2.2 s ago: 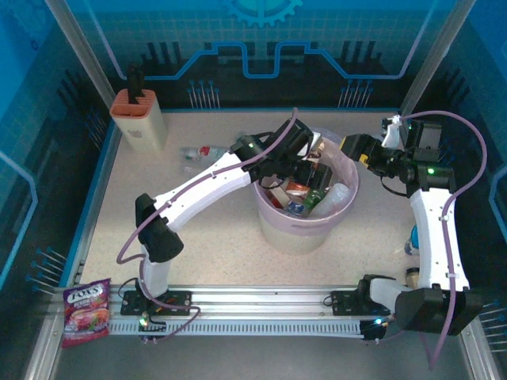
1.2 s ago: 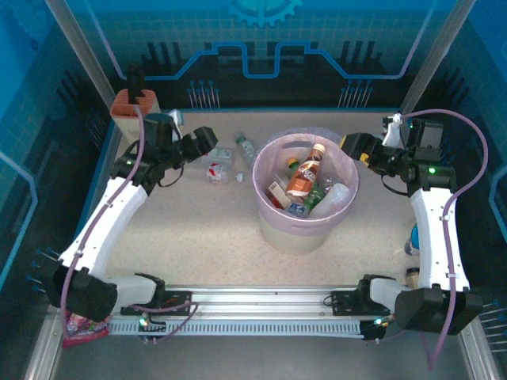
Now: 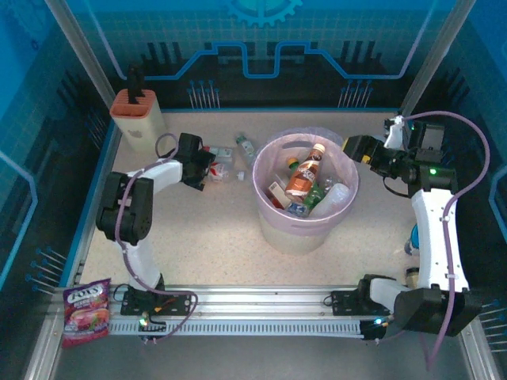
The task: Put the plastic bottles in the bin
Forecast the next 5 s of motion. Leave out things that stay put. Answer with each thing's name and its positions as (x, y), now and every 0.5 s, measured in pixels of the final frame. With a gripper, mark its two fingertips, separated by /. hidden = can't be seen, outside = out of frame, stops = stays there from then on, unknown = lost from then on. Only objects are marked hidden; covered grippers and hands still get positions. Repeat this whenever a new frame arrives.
clear water bottle with red label: (214, 171) (207, 157) (211, 149) (254, 161) (297, 174) (314, 185) (315, 186) (315, 187) (304, 189) (299, 190) (298, 190)
bottle with orange-brown label: (305, 173) (294, 180) (285, 185) (286, 186) (286, 187) (286, 187) (286, 187) (285, 186) (277, 183) (273, 181) (273, 181)
robot's left gripper: (204, 182)/(212, 162) (205, 180)/(211, 165) (187, 139)/(195, 124) (259, 123)/(273, 121) (301, 159)/(316, 162) (309, 167)/(332, 175) (296, 156)/(321, 165) (311, 130)/(333, 136) (299, 146)/(315, 151) (292, 143)/(320, 150) (204, 122)/(229, 110)

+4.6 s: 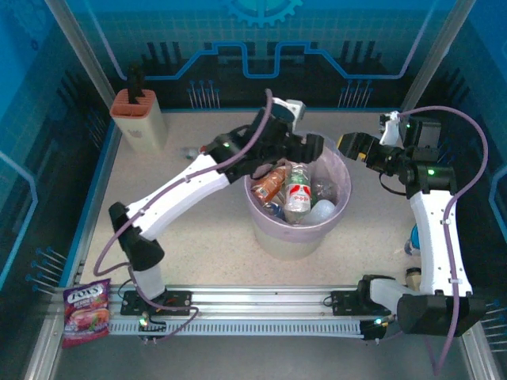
square clear bottle with red and green label: (208, 154) (208, 154) (208, 154) hidden hidden hidden (240, 128) (279, 162) (273, 182) (274, 187) (276, 187)
robot's left gripper: (288, 136)/(317, 142) (198, 139)/(221, 123) (202, 168)/(214, 145) (208, 171)/(217, 152) (207, 171)/(214, 157) (206, 146)/(218, 136) (257, 154)/(270, 153) (268, 177)/(287, 180) (271, 153)/(289, 158) (280, 163)/(291, 166) (279, 156)/(299, 160)

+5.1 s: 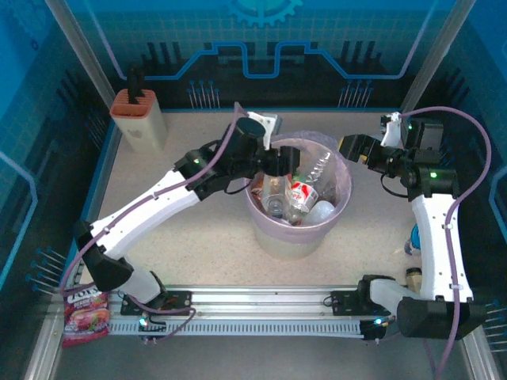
clear water bottle with red label: (307, 189) (307, 189) (307, 189) (307, 189) (307, 189) (307, 189) (307, 189) (308, 189) (317, 196) stops
square clear bottle with red and green label: (276, 187) (276, 187) (276, 187) (276, 187) (276, 187) (276, 187) (276, 188) (278, 190) (288, 196) (285, 197) (284, 197)
clear bottle with green neck band: hidden (249, 152) (249, 152) hidden hidden (227, 106) (255, 133) (272, 157) (286, 164) stops
robot's left gripper: (275, 151)/(296, 154) (212, 121)/(235, 112) (230, 147)/(251, 133) (239, 161)/(256, 149) (240, 159)/(253, 150) (227, 129)/(241, 121) (260, 130)/(276, 134) (263, 163)/(278, 170) (277, 167)/(291, 177) (277, 161)/(300, 181) (259, 153)/(282, 170)
robot's right gripper: (341, 144)/(359, 152) (340, 145)/(358, 154) (340, 155)/(361, 163) (339, 162)/(361, 169) (339, 162)/(360, 169) (339, 156)/(361, 163) (338, 153)/(359, 160) (338, 152)/(359, 160) (338, 152)/(359, 159) (338, 151)/(358, 158) (340, 143)/(361, 151)

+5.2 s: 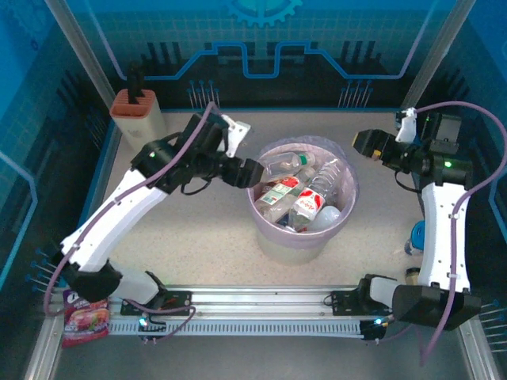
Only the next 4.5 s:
white bin with purple liner: (301, 199) (295, 199) (262, 198) (234, 195) stops
clear water bottle with red label: (314, 196) (308, 196) (276, 192) (249, 185) stops
square clear bottle with red and green label: (284, 197) (277, 197) (246, 197) (221, 195) stops
clear bottle with green neck band: (284, 165) (276, 165) (240, 164) (202, 175) stops
bottle with orange-brown label: (278, 185) (272, 185) (239, 185) (211, 191) stops
robot's left gripper: (238, 161)/(260, 172) (235, 175)/(255, 180) (202, 175)/(222, 171) (164, 168)/(185, 156) (135, 162)/(163, 149) (142, 196)/(168, 185) (149, 190)/(173, 182) (158, 179)/(183, 175) (162, 178)/(188, 176) (161, 178)/(187, 175)
robot's right gripper: (355, 141)/(373, 150) (342, 177)/(355, 182) (296, 171)/(307, 175) (261, 142)/(274, 145) (312, 131)/(335, 135) (328, 181)/(355, 182) (335, 178)/(362, 179) (332, 179)/(359, 178) stops

